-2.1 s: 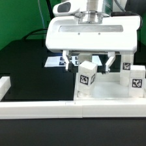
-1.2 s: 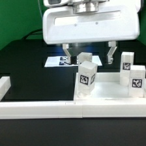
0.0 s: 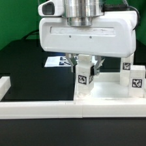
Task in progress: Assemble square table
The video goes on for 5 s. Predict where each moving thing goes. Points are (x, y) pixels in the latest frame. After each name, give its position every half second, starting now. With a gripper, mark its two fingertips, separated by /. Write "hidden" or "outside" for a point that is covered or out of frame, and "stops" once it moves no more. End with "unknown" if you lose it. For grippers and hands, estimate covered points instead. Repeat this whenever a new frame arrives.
gripper: (78, 72)/(93, 74) (81, 72)/(90, 75) (86, 72)/(87, 74) (92, 73)/(90, 75) (85, 69)/(98, 75) (76, 70)/(102, 75) (82, 72)/(99, 74) (83, 72)/(92, 75) (90, 72)/(89, 76) (88, 71)/(96, 79) (82, 72)/(100, 78)

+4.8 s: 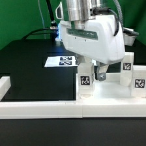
gripper: (84, 71)/(99, 78) (71, 72)/(99, 74) (76, 72)/(93, 74) (80, 72)/(87, 75) (85, 72)/(82, 76) (88, 69)/(91, 78) (84, 70)/(99, 77) (73, 73)/(101, 77) (81, 74)/(93, 77) (82, 74)/(88, 77) (89, 73)/(84, 76)

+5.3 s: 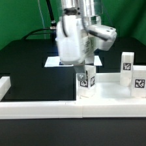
gripper: (89, 73)/(84, 77) (86, 73)/(93, 79) (76, 74)/(99, 79) (79, 76)/(94, 79) (84, 75)/(85, 79) (89, 75)/(84, 79) (86, 73)/(93, 83) (78, 75)/(98, 82) (77, 78)/(97, 83) (82, 78)/(91, 83) (89, 78)/(87, 82)

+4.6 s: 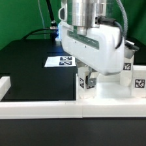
gripper: (83, 78)/(90, 83) (91, 77)/(87, 81) (91, 78)/(86, 82) (91, 74)/(97, 82) (78, 75)/(99, 81) (79, 76)/(96, 79) (81, 76)/(90, 79) (86, 74)/(86, 78) (87, 73)/(82, 78) (89, 71)/(79, 81) (96, 55)/(90, 63)

